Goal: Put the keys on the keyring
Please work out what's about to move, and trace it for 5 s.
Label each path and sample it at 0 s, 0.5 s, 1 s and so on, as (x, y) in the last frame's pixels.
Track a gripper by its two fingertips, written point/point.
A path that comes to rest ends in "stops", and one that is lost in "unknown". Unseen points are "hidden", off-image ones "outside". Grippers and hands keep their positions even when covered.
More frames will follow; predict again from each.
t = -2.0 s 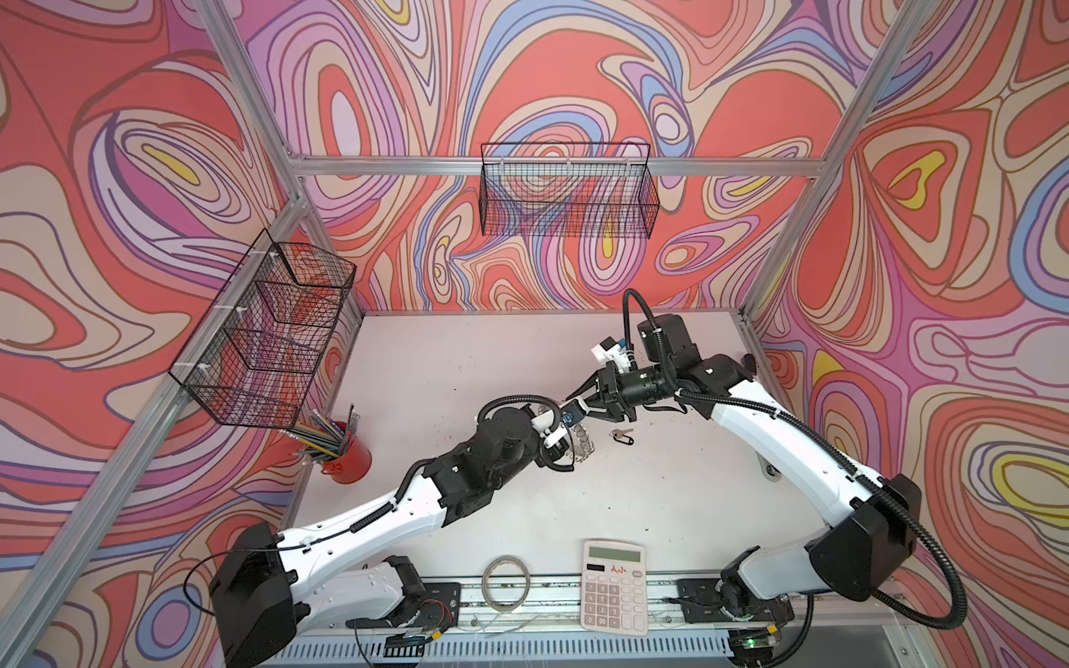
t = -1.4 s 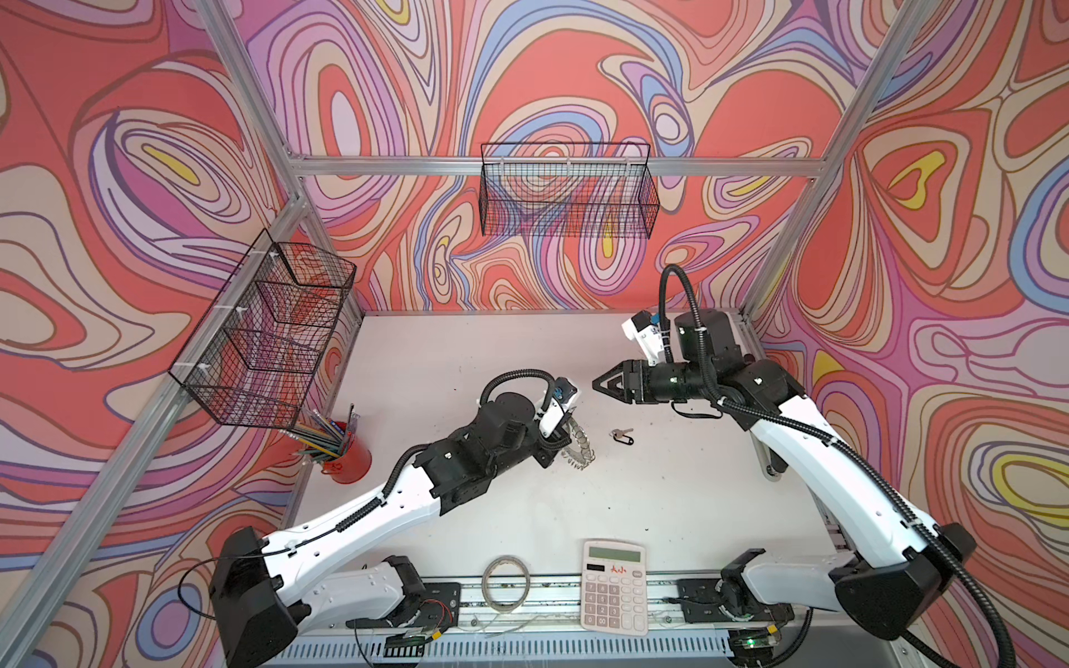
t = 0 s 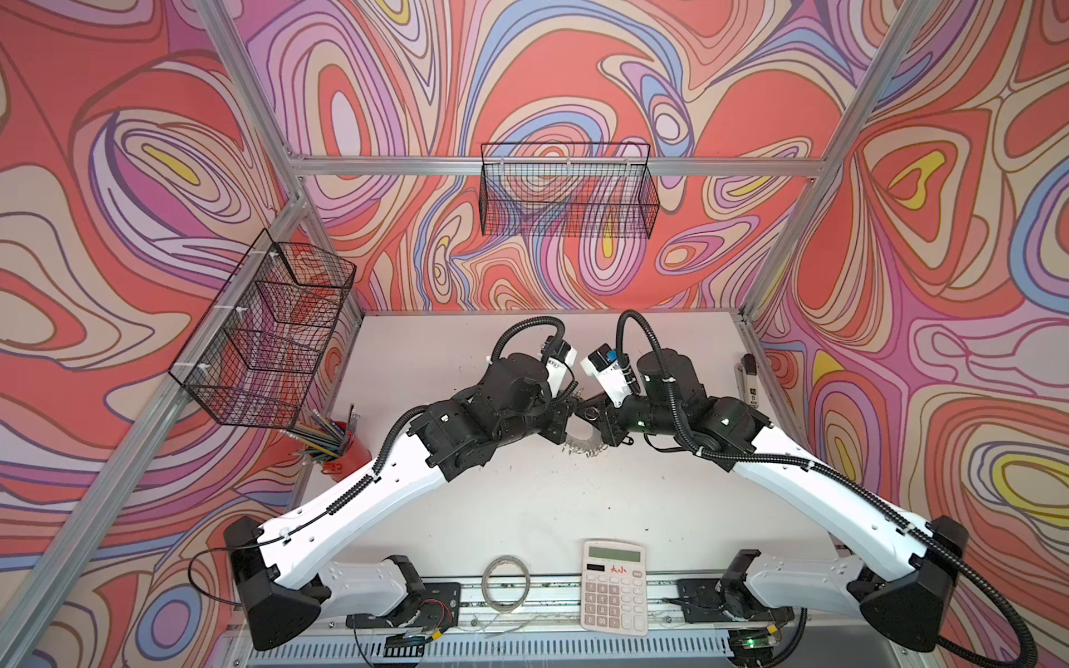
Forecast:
metal ring plate with keyrings: (581, 429) (580, 429) (575, 424) (575, 420) (573, 420) (572, 420) (567, 420) (563, 419) (543, 409) (548, 404) (555, 400)
robot's left gripper: (577, 401)/(577, 401) (571, 395)/(579, 399) (555, 384)/(568, 389) (565, 394)/(574, 396) (562, 393)/(572, 395) (567, 392)/(575, 394) (570, 394)/(570, 394) (560, 393)/(560, 393) (553, 380)/(553, 380) (557, 378)/(557, 378) (559, 372)/(559, 372)
robot's right gripper: (576, 410)/(576, 410) (576, 409)/(576, 409) (575, 408)/(575, 408) (574, 405)/(574, 405) (573, 405)/(573, 405) (573, 405)/(573, 405) (573, 406)/(573, 406) (564, 407)/(566, 404) (557, 403)/(574, 384) (541, 395)/(562, 374) (549, 382)/(566, 369)

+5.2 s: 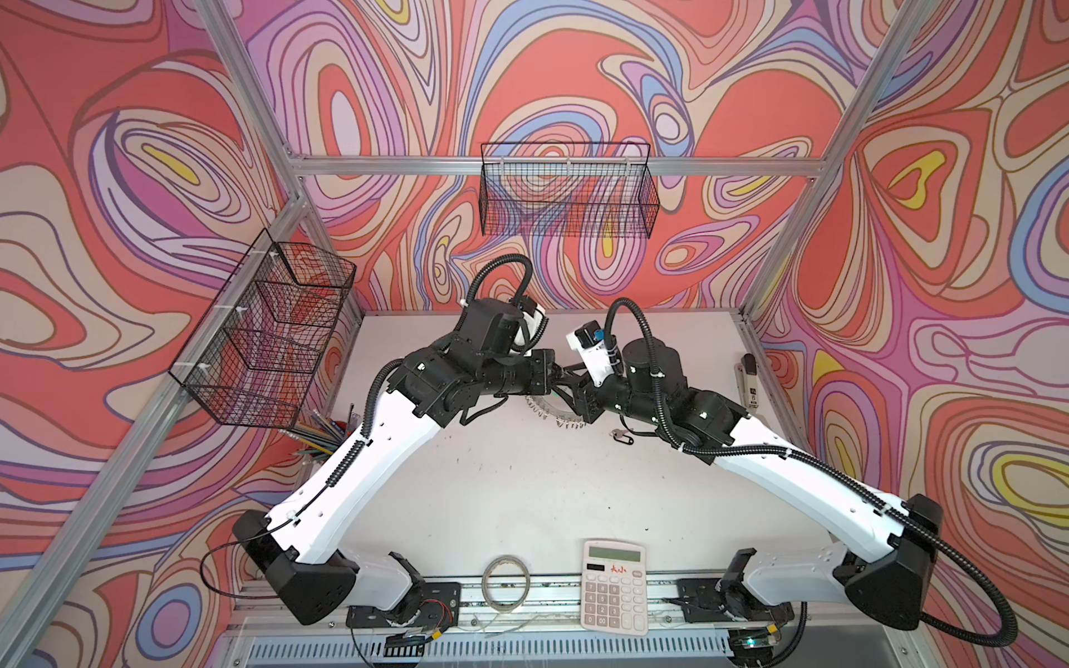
metal ring plate with keyrings: (558, 399) (565, 402) (568, 401) (563, 409) (561, 406) (562, 405) (562, 405) (560, 406) (560, 409) (557, 420) (550, 429)
robot's left gripper: (560, 373)/(560, 373) (561, 374)/(561, 374) (562, 376)/(562, 376) (556, 377)/(566, 378) (547, 387)/(561, 389) (556, 377)/(568, 378) (564, 377)/(567, 377) (565, 374)/(568, 374) (559, 373)/(559, 373) (552, 393)/(552, 393) (530, 400)/(541, 407)
robot's right gripper: (551, 382)/(564, 372) (559, 385)/(568, 377) (563, 384)/(567, 381) (564, 385)/(564, 385) (564, 385)/(565, 385) (564, 383)/(564, 383) (564, 383)/(565, 382) (564, 383)/(564, 383) (560, 382)/(560, 381) (559, 397)/(559, 396) (550, 404)/(551, 404)

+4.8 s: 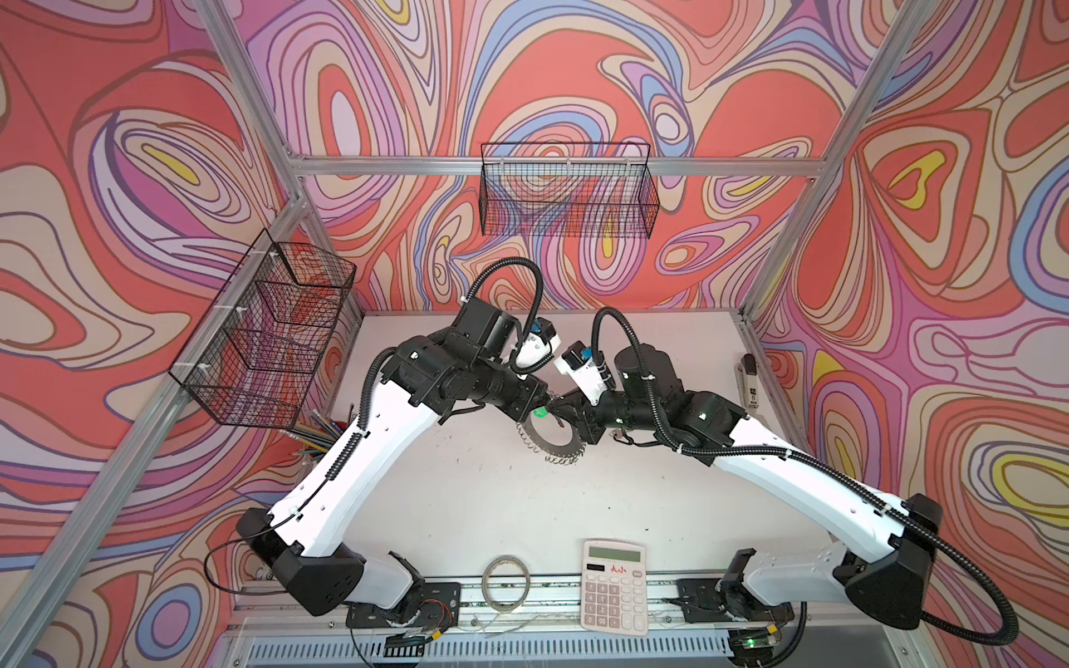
metal ring plate with keyrings: (550, 431) (550, 427) (548, 421) (546, 419) (545, 418) (541, 419) (548, 395) (555, 375) stops
key with green tag: (543, 411) (544, 405) (547, 397) (549, 397) (547, 397) (541, 400) (552, 375) (562, 353) stops
robot's left gripper: (546, 400)/(546, 400) (523, 398)/(539, 405) (537, 393)/(549, 393) (548, 388)/(555, 387) (551, 383)/(551, 383) (546, 383)/(546, 383) (493, 378)/(515, 380) (517, 394)/(529, 392) (529, 382)/(533, 381) stops
robot's right gripper: (551, 407)/(551, 406) (550, 405)/(551, 405) (552, 395)/(552, 395) (552, 395)/(552, 394) (550, 396)/(551, 395) (546, 392)/(546, 392) (555, 383)/(555, 383) (570, 350)/(570, 350) (570, 349)/(570, 349) (570, 349)/(570, 349) (602, 345)/(605, 342)

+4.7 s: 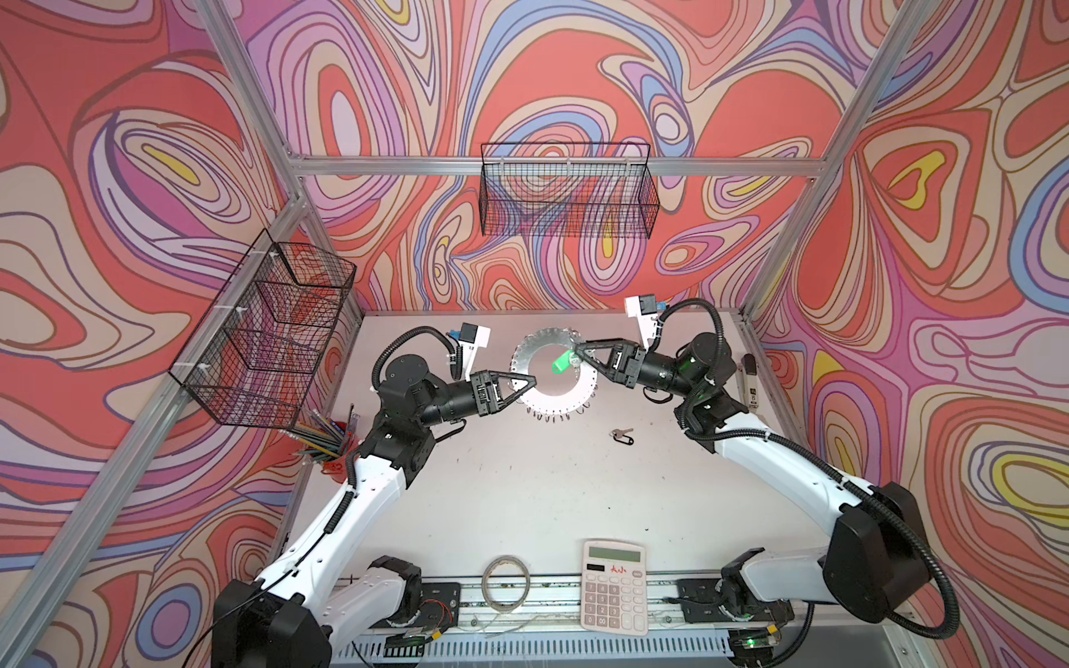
robot's right gripper: (577, 348)/(577, 346) (608, 349)/(616, 348) (629, 384)/(643, 384) (619, 423)/(630, 421) (613, 430)/(620, 428) (612, 432)/(616, 431) (611, 433)/(615, 432) (613, 435)/(617, 434) stops

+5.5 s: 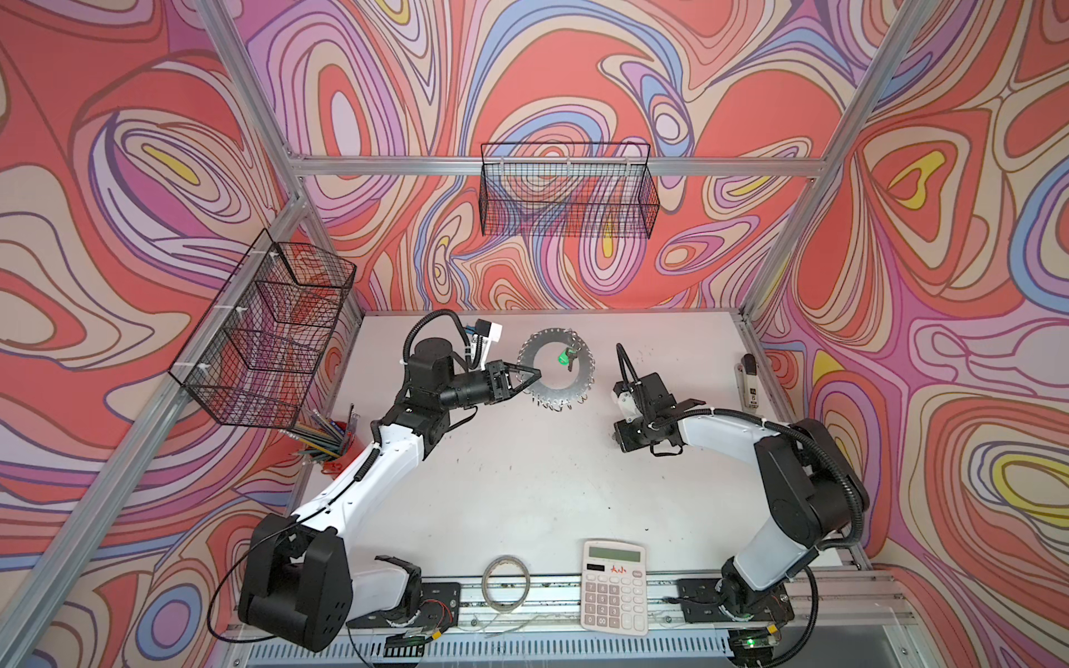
metal ring plate with keyrings: (555, 367) (555, 367) (555, 371) (553, 372) (552, 371) (551, 356) (561, 350) stops
key with green tag: (566, 357) (565, 357) (565, 359) (563, 361) (563, 361) (562, 343) (573, 338) stops
key with black tag: hidden (615, 439) (615, 439) (613, 439) (612, 437) (595, 423) (595, 415) (583, 414) (566, 414) (551, 412) (553, 409)
robot's right gripper: (617, 440)/(619, 439) (614, 439)/(614, 439) (612, 438)/(615, 437) (612, 440)/(613, 439) (610, 437)/(610, 437) (605, 412)/(605, 412) (601, 410)/(601, 410) (588, 412)/(588, 412) (567, 419)/(567, 419) (557, 411)/(557, 411) (560, 404)/(560, 404)

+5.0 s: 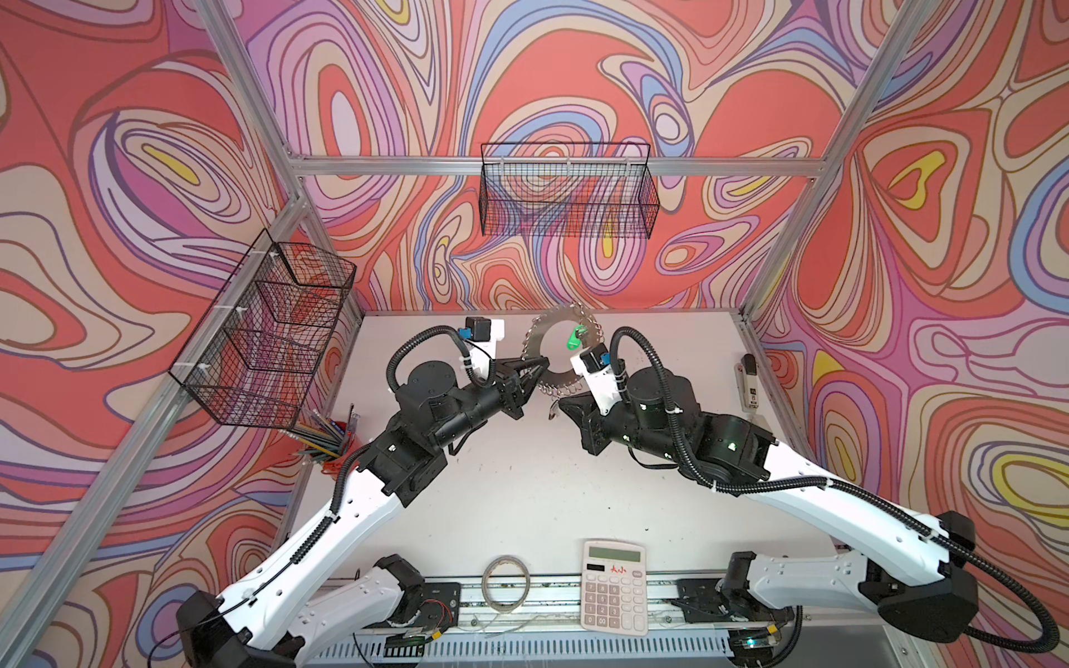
robot's right gripper: (560, 404)/(560, 404) (561, 400)/(561, 400) (560, 401)/(560, 401) (560, 401)/(560, 401) (557, 405)/(557, 405) (546, 415)/(553, 409) (556, 403)/(558, 402) (552, 391)/(554, 389) (554, 386)/(558, 382) stops

